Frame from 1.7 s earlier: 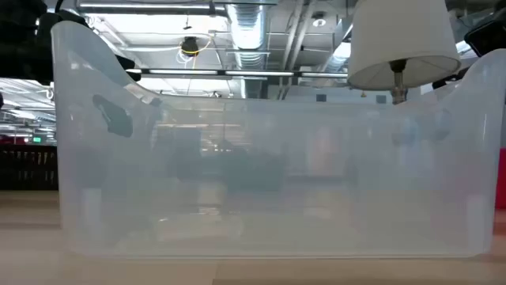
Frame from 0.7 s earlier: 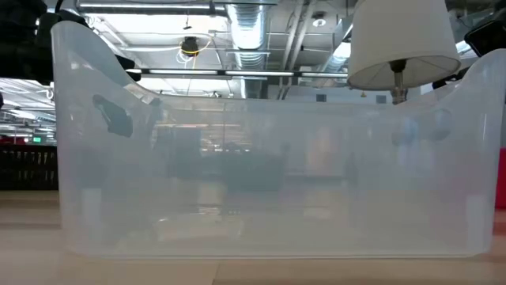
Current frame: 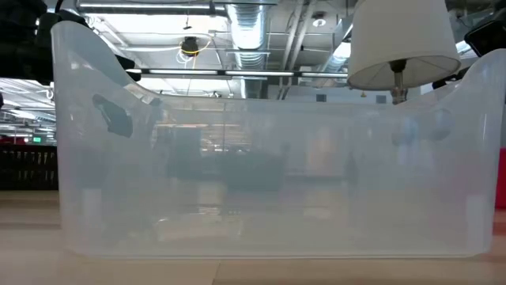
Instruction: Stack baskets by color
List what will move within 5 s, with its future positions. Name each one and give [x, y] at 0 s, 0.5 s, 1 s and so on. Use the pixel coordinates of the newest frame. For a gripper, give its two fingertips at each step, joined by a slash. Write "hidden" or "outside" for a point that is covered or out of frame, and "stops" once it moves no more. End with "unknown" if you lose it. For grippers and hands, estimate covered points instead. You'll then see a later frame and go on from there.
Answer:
robot's left gripper: [140, 77]/[134, 67] [140, 77]/[134, 67] [139, 80]/[134, 64] [136, 49]/[126, 28] [154, 33]/[146, 16] [168, 29]/[160, 13] [168, 35]/[160, 19] [166, 40]/[158, 25] [166, 41]/[159, 25] [164, 46]/[157, 31] [161, 52]/[153, 38]
robot's right gripper: [449, 101]/[444, 102] [449, 101]/[444, 102] [447, 99]/[442, 101] [432, 3]/[428, 5] outside [381, 50]/[376, 58] [471, 104]/[482, 108] outside [496, 141]/outside [453, 151]/[476, 159] [429, 133]/[452, 143]

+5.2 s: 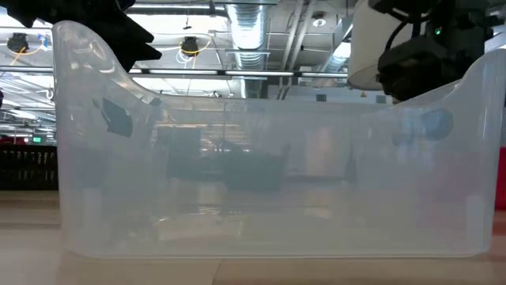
red plastic basket: [477, 179] [477, 177] [457, 123] [382, 109] [307, 95] [248, 89] [252, 115] [255, 141] [255, 147] stops
robot's left gripper: [159, 55]/[152, 41] [158, 58]/[150, 44] [156, 61]/[148, 48] [159, 56]/[151, 42] [161, 59]/[157, 46] [165, 58]/[163, 45] [164, 59]/[163, 48] stops
robot's right gripper: [432, 155]/[455, 162] [445, 186]/[452, 187] [414, 89]/[415, 90] outside [285, 66]/[285, 66] [268, 107]/[267, 107] [279, 136]/[279, 136] [285, 148]/[285, 148] [284, 148]/[282, 148] stops

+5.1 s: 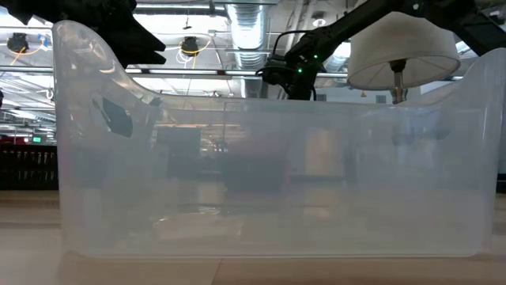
red plastic basket: [255, 151] [255, 165] [255, 169] stops
robot's left gripper: [165, 61]/[164, 50] [165, 61]/[164, 50] [165, 61]/[164, 51] [148, 73]/[144, 55] [53, 83]/[22, 55] outside outside outside outside outside outside
robot's right gripper: [286, 149]/[280, 147] [286, 149]/[273, 145] [289, 148]/[273, 143] [284, 93]/[273, 86] [293, 25]/[288, 33] outside outside outside outside outside outside

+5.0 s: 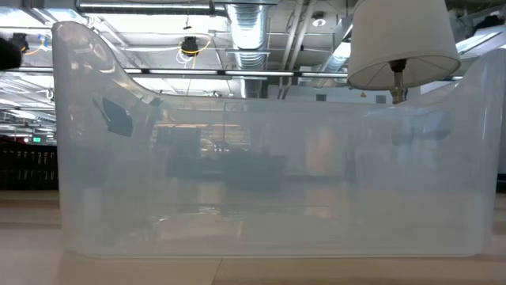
red plastic basket: hidden [30, 20] [61, 11] [101, 6] [114, 8] [106, 12] [99, 14] [92, 16] [98, 22] [123, 40] [197, 59]
robot's left gripper: outside [46, 34]/[46, 34] [90, 29]/[90, 29] [140, 24]/[140, 24] [140, 26]/[140, 26] [109, 43]/[109, 43] [105, 47]/[105, 47] [111, 53]/[111, 53] [128, 44]/[124, 29] [168, 56]/[154, 10] [158, 28]/[154, 6]
robot's right gripper: outside outside outside outside outside outside outside outside outside [184, 10]/[184, 10] [228, 39]/[228, 38]

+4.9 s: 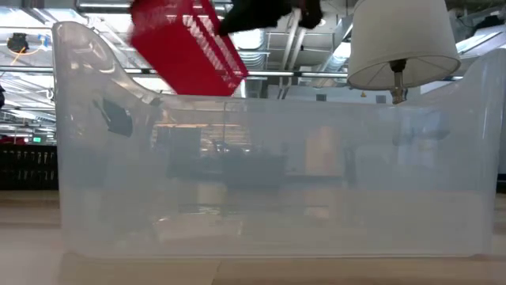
red plastic basket: [188, 48] [232, 104] [257, 135] [261, 139] [263, 140] [263, 141] [263, 149] [262, 153] [260, 161] [258, 167] [258, 168]
robot's left gripper: [167, 30]/[162, 7] [157, 34]/[153, 15] [159, 35]/[153, 18] [160, 36]/[154, 18] [159, 36]/[154, 18] [159, 36]/[155, 17] [160, 34]/[156, 15] [160, 34]/[156, 15] [160, 34]/[156, 15] [160, 34]/[156, 15] [153, 50]/[147, 31]
robot's right gripper: [223, 31]/[222, 31] [251, 91]/[251, 91] [253, 124]/[253, 124] [258, 129]/[258, 129] [254, 131]/[254, 131] [260, 132]/[260, 132] [261, 133]/[261, 133] [260, 136]/[260, 135] [260, 137]/[262, 134] [260, 131]/[262, 128] [288, 70]/[288, 74]

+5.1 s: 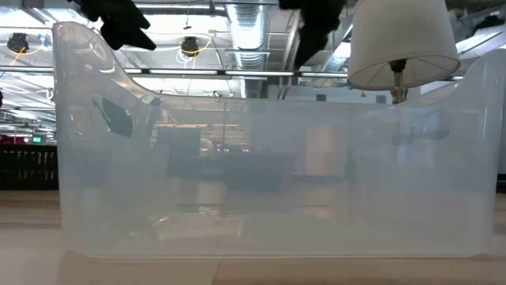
black plastic basket: hidden hidden hidden hidden hidden hidden [425, 12] [282, 19] [248, 95] [252, 129] [255, 141]
robot's left gripper: [154, 47]/[147, 28] [161, 16]/outside [159, 38]/[140, 9] [160, 44]/[142, 12] [159, 44]/[143, 11] [159, 44]/[143, 11] [159, 44]/[143, 11] [160, 46]/[145, 14] [158, 60]/[146, 32] [153, 66]/[140, 38] [153, 65]/[141, 37]
robot's right gripper: [300, 59]/[299, 65] outside/[407, 18] outside outside outside outside outside [274, 26]/[274, 28] [265, 98]/[265, 99] [269, 128]/[270, 129] [276, 134]/[277, 134]

